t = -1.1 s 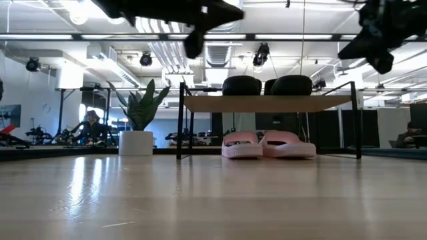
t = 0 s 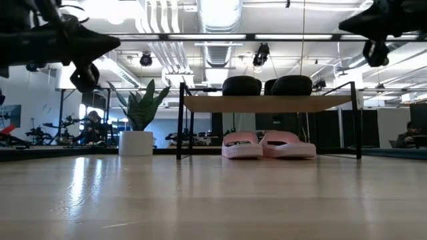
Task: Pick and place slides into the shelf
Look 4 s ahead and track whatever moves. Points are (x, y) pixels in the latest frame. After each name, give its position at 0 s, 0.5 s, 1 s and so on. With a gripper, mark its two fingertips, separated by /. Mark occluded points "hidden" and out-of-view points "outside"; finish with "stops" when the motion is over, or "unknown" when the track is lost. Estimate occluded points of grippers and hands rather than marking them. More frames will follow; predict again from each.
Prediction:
robot's left gripper: (119, 36)/(119, 36) (107, 43)/(107, 43) (107, 42)/(107, 42) (109, 48)/(109, 48) (111, 56)/(111, 56) (112, 61)/(112, 61) stops
robot's right gripper: (338, 30)/(338, 30) (338, 43)/(338, 43) (347, 29)/(347, 29) (344, 55)/(344, 55) stops

